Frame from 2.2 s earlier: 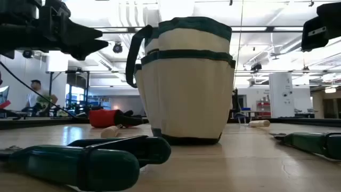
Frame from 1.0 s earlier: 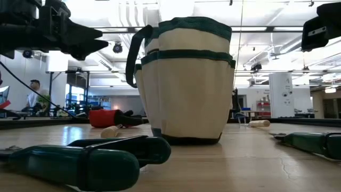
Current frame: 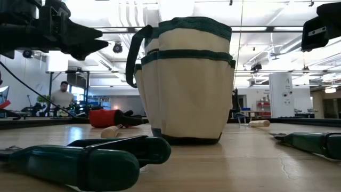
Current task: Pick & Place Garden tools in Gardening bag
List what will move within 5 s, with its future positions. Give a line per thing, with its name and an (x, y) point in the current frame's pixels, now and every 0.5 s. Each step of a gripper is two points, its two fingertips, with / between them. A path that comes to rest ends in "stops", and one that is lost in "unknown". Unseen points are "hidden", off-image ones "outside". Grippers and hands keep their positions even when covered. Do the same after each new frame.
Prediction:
robot's right gripper: (323, 8)/(323, 8) (323, 8)/(323, 8) (323, 6)/(323, 6) outside outside outside outside outside outside outside (172, 18)/(172, 18)

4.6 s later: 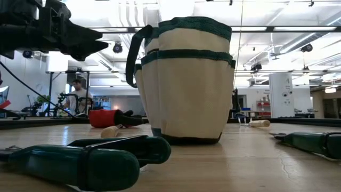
robot's right gripper: outside (169, 23)/(169, 23) (183, 39)/(183, 39) (217, 57)/(217, 57) (225, 71)/(225, 71) (205, 70)/(205, 70) (189, 45)/(189, 45) (188, 59)/(188, 59) (188, 79)/(188, 80) (184, 66)/(185, 67) (184, 69)/(185, 70)

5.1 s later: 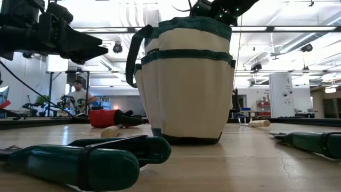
green spray bottle: hidden hidden hidden hidden hidden (188, 28) (190, 22) (181, 15) (175, 19) (178, 29) (179, 39)
robot's right gripper: (183, 71)/(184, 71) (180, 80)/(181, 81) (179, 84)/(180, 84) (180, 84)/(180, 84) (183, 57)/(183, 58) (179, 4)/(179, 6) outside outside outside outside (168, 4)/(168, 6)

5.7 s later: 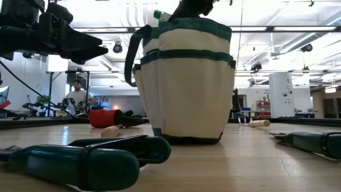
green spray bottle: (181, 54) (181, 58) (181, 61) (180, 63) (183, 73) hidden hidden hidden hidden hidden hidden
robot's right gripper: (169, 26)/(168, 28) (166, 33)/(166, 35) (165, 35)/(165, 37) (165, 37)/(166, 39) (171, 49)/(172, 50) (169, 47)/(171, 50) (169, 35)/(172, 39) outside outside outside (238, 9)/(237, 10)

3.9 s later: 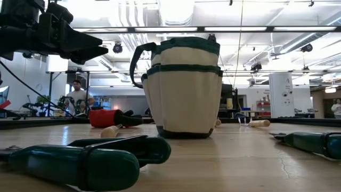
robot's left gripper: (108, 51)/(102, 44) (108, 51)/(102, 44) (108, 51)/(102, 44) (108, 51)/(102, 44) (108, 51)/(102, 44) (108, 51)/(102, 44) (108, 52)/(102, 42) (107, 54)/(102, 41) (107, 53)/(106, 38) (107, 59)/(107, 47) (105, 62)/(107, 61)
robot's right gripper: outside outside (233, 3)/(233, 4) (251, 10)/(250, 11) (264, 15)/(262, 16) (259, 41)/(258, 42) (263, 65)/(262, 65) (259, 68)/(258, 69) stops

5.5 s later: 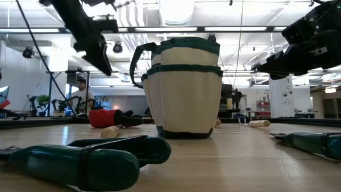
red and black gardening gloves: (114, 118) (114, 118) (114, 118) (114, 118) (113, 110) (111, 102) (121, 70) (137, 29) (141, 12) (139, 7) (136, 1)
robot's left gripper: (110, 73)/(109, 77) (110, 93)/(105, 102) (114, 107)/(107, 115) (112, 122)/(104, 130) (110, 122)/(109, 124) (108, 111)/(107, 113) (121, 72)/(122, 72) (145, 21)/(145, 18) (141, 10)/(140, 6) (140, 5)/(139, 1) outside

